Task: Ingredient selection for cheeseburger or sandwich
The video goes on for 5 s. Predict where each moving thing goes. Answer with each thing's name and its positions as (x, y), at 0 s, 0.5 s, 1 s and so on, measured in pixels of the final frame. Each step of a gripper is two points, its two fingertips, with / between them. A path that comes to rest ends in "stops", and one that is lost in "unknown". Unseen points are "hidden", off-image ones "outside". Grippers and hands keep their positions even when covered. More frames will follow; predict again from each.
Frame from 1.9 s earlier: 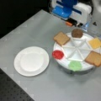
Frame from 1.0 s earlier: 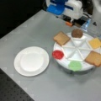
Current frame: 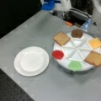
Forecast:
gripper: (55, 16)/(64, 17) (56, 16)/(63, 15) (57, 19)/(64, 15) (57, 24)/(62, 20) (57, 31)/(62, 27) (57, 33)/(61, 28) (58, 35)/(61, 28) (58, 37)/(62, 31) (58, 38)/(61, 32) (58, 39)/(61, 33) (58, 38)/(61, 34)

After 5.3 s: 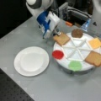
toy bread slice: (62, 39) (61, 37) (59, 34) (55, 28) (51, 22) (46, 26) (43, 31) (41, 36) (37, 44) (31, 49) (30, 50)
gripper: (58, 37)/(60, 35) (59, 37)/(59, 36) (57, 31)/(57, 30) (53, 25)/(54, 24) (48, 20)/(49, 19) (44, 22)/(45, 22) (41, 30)/(42, 30) (39, 33)/(41, 33) (34, 42)/(36, 42) (28, 46)/(29, 46) (28, 48)/(29, 48)

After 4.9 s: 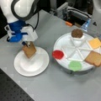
toy bread slice: (29, 50) (30, 52) (31, 53) (31, 54) (30, 56) (30, 56) (31, 61) stops
gripper: (27, 47)/(29, 47) (28, 49)/(30, 49) (28, 50)/(30, 50) (29, 52)/(30, 52) (28, 53)/(29, 53) (28, 53)/(29, 53) (25, 53)/(31, 53) (23, 51)/(31, 52) (23, 44)/(31, 46) (31, 40)/(40, 42) (46, 37)/(56, 40)

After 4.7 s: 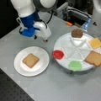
gripper: (37, 39)/(46, 42) (52, 36)/(63, 40) (61, 38)/(73, 44) (69, 41)/(81, 49) (69, 41)/(81, 48) (70, 40)/(82, 47) (71, 41)/(82, 48) (71, 43)/(82, 50) (71, 43)/(82, 50) stops

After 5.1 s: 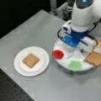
toy bread slice: (94, 59) (94, 59) (94, 59) (95, 58) (96, 56) (97, 53) (97, 48) (96, 44) (95, 41) stops
brown burger patty: hidden hidden hidden hidden hidden hidden hidden (60, 39) (59, 41) stops
yellow cheese slice: (95, 43) (95, 43) (95, 43) (95, 42) (94, 41) hidden hidden hidden hidden hidden hidden
red tomato slice: (58, 55) (58, 55) (58, 55) (58, 55) (60, 57) (62, 60) (68, 63) (73, 65) (77, 65) stops
green lettuce leaf: (75, 66) (75, 66) (75, 66) (76, 66) (80, 66) (84, 65) (90, 63) (94, 60) (96, 58) stops
gripper: (71, 44)/(82, 51) (70, 45)/(82, 52) (71, 46)/(82, 52) (70, 47)/(83, 51) (70, 47)/(83, 51) (69, 49)/(83, 50) (69, 50)/(83, 49) (70, 52)/(82, 48) (71, 53)/(82, 47) (71, 53)/(82, 47) (71, 52)/(82, 47)

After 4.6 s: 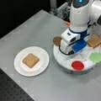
brown burger patty: (58, 41) (58, 41) (58, 41) (59, 41) (60, 40) stops
red tomato slice: (78, 65) (78, 65) (78, 65) (77, 65) (75, 65) stops
green lettuce leaf: (96, 57) (96, 57) (96, 57) (96, 58) (95, 59) stops
gripper: (71, 53)/(82, 47) (71, 52)/(83, 47) (71, 52)/(83, 47) (72, 50)/(84, 45) (71, 49)/(83, 44) (69, 46)/(81, 42) (68, 43)/(82, 40) (66, 38)/(81, 39) (62, 30)/(75, 32) (57, 24)/(68, 27) (55, 23)/(64, 24)

